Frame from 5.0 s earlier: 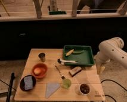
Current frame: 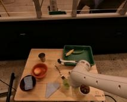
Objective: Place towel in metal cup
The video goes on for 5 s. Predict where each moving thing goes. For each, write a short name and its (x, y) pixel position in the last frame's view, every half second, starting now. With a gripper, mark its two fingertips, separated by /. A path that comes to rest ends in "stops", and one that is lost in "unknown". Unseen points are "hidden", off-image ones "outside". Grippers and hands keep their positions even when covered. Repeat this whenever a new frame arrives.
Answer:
robot's right gripper: (75, 96)/(69, 79) (72, 98)/(66, 81) (69, 99)/(64, 82) (67, 100)/(61, 83) (66, 100)/(60, 84) (64, 100)/(57, 85) (62, 100)/(54, 86) (60, 100)/(52, 86) (57, 98)/(49, 86) (53, 94)/(49, 88) (52, 91)/(51, 90)

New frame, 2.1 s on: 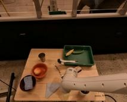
gray towel: (52, 89) (52, 89) (52, 89) (51, 89) (51, 89) (51, 90) (51, 90) (50, 87) (50, 84) (50, 81) (50, 78)
robot's right gripper: (66, 100)/(60, 84) (63, 100)/(56, 85) (61, 100)/(54, 86) (59, 99)/(51, 86) (56, 97)/(48, 86) (53, 93)/(50, 89) (52, 91)/(51, 90) (51, 86)/(50, 86) (50, 82)/(50, 81) (50, 79)/(49, 78) (50, 75)/(49, 75)

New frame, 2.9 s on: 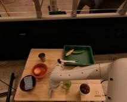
gray towel: (51, 90) (50, 87) (50, 84) (50, 82) (50, 79) (49, 76) (49, 73) (49, 70) (49, 67) (48, 64) (48, 61)
robot's right gripper: (52, 91)/(51, 90) (51, 87)/(51, 86) (50, 83)/(49, 82) (50, 79)/(49, 78) (50, 76)/(49, 75) (50, 73)/(49, 72) (50, 71)/(49, 70) (50, 68)/(49, 67) (50, 65)/(50, 65) (50, 63)/(49, 62) (49, 60)/(49, 60)

